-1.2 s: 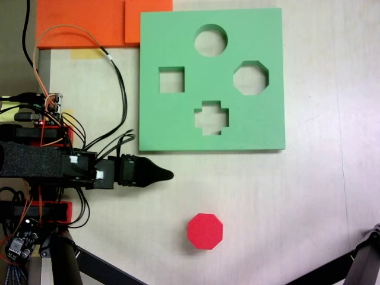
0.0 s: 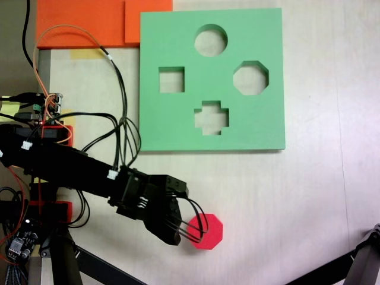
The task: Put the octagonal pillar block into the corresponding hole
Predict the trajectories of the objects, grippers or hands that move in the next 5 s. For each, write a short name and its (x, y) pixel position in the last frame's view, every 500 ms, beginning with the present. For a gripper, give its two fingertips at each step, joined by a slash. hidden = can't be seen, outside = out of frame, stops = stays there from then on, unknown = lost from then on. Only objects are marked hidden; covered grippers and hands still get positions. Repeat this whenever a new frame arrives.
red octagonal pillar block: (205, 232) (204, 231) (203, 231) (203, 231) (204, 231) (205, 231) (205, 230) (205, 229) (214, 195) (228, 139) (247, 93)
gripper: (180, 241)/(184, 203) (189, 260)/(190, 224) (197, 259)/(199, 224) (197, 252)/(201, 218) (205, 250)/(197, 220) (209, 256)/(199, 226) (206, 261)/(195, 225) (204, 257)/(194, 224) (205, 230)/(200, 196) (221, 154)/(220, 121) (241, 111)/(238, 79)

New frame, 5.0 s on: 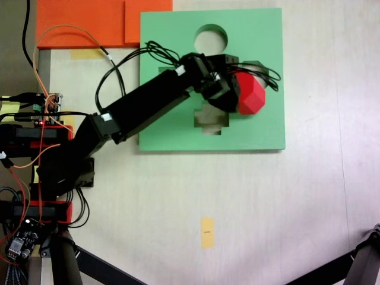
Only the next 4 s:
red octagonal pillar block: (247, 93) (248, 79) (250, 73) stops
gripper: (241, 111)/(238, 79) (245, 94)/(239, 63) (246, 93)/(239, 62) (245, 92)/(242, 62) (249, 98)/(247, 62) (255, 84)/(232, 58) (203, 152)/(182, 156) (183, 172)/(159, 174) (173, 173)/(158, 175)

